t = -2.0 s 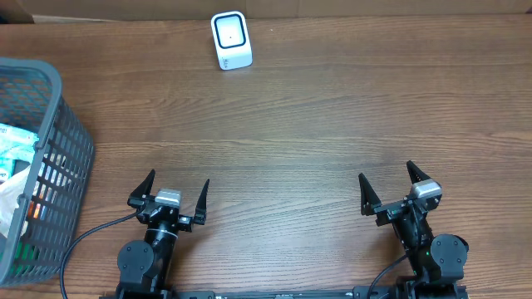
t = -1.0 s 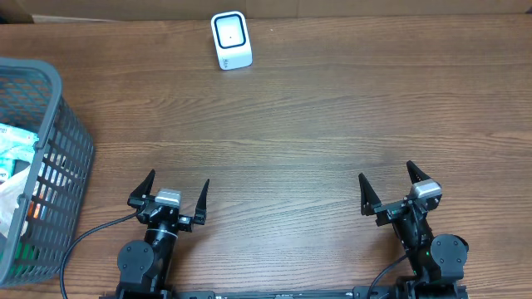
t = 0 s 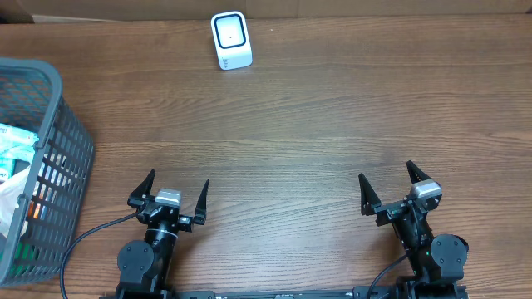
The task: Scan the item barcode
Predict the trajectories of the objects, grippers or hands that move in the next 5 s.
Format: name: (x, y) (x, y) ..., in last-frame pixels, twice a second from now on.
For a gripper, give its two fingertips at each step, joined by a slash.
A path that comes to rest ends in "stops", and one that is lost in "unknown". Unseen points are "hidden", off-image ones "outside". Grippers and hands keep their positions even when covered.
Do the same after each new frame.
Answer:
robot's left gripper: (155, 171)/(200, 180) (155, 171)/(200, 180) (155, 171)/(200, 180) (155, 171)/(200, 180) (146, 163)/(195, 172) (152, 121)/(202, 133) (184, 96)/(223, 101) (36, 69)/(76, 39) outside (4, 195)/(22, 158) (22, 193)/(46, 160)

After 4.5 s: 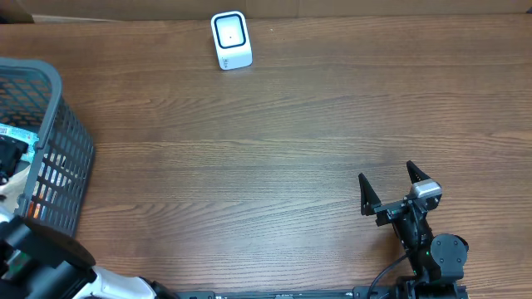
white plastic pouch: (12, 196) (12, 196) (12, 196) (14, 194) (15, 193) (18, 189) stops
robot's left gripper: (4, 195)/(22, 158) (22, 193)/(46, 160) (34, 189)/(62, 160) (42, 184)/(55, 172) (46, 181)/(52, 175) (7, 143)/(7, 143) (20, 166)/(35, 148) (44, 188)/(66, 161) (45, 188)/(67, 163) (51, 177)/(52, 176) (42, 171)/(43, 170)

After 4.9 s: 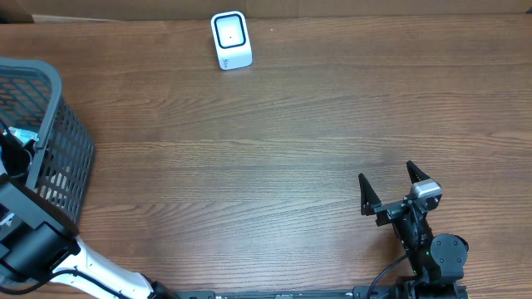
white plastic pouch: (18, 189) (14, 176) hidden (66, 75) (211, 73) (269, 123) (273, 144) stops
robot's left gripper: (49, 177)/(51, 176) (26, 160)/(27, 159) outside (43, 82)/(43, 81) (223, 78)/(223, 78) (284, 122)/(284, 122) (275, 142)/(306, 146) (173, 72)/(215, 62) outside outside outside

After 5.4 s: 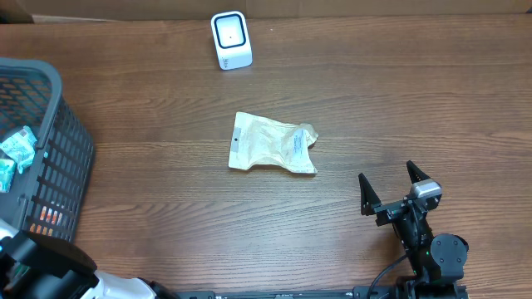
teal crinkled packet: (19, 147) (19, 147) (19, 147) (19, 147) hidden hidden (143, 98) (225, 143) (233, 161) stops
robot's left gripper: outside outside/(14, 132) (16, 158)/(36, 140) (31, 155)/(32, 154) (19, 154)/(20, 153) outside (179, 103)/(180, 102) (224, 153)/(228, 153) (185, 117)/(230, 112) outside outside

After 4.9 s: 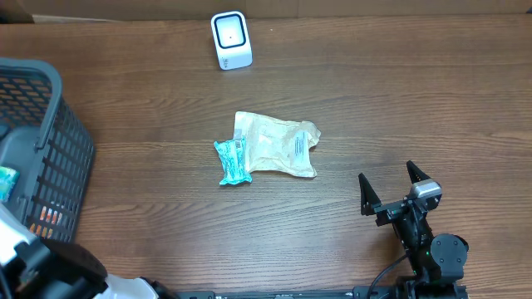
small teal tissue pack: (5, 183) (5, 183) hidden hidden hidden (9, 188) hidden hidden hidden hidden (105, 80)
robot's left gripper: outside outside/(11, 155) outside/(13, 177) (6, 189)/(6, 188) outside outside outside/(25, 172) (3, 195)/(29, 179) (16, 189)/(16, 189) outside (81, 84)/(81, 83)

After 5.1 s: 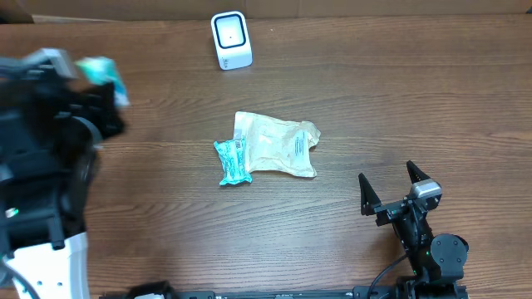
small teal tissue pack: (105, 80) (200, 140) (209, 173) stops
small orange pack: hidden (46, 223) (46, 223) (46, 223) (46, 223) (46, 223) (46, 223) hidden hidden hidden (108, 90)
robot's left gripper: (122, 94)/(123, 94) (207, 161)/(207, 161) (190, 161)/(219, 155) (10, 114)/(62, 78) outside outside/(21, 184) (26, 230)/(51, 202) (46, 222)/(52, 215) (25, 208)/(26, 207) outside (183, 110)/(184, 110)

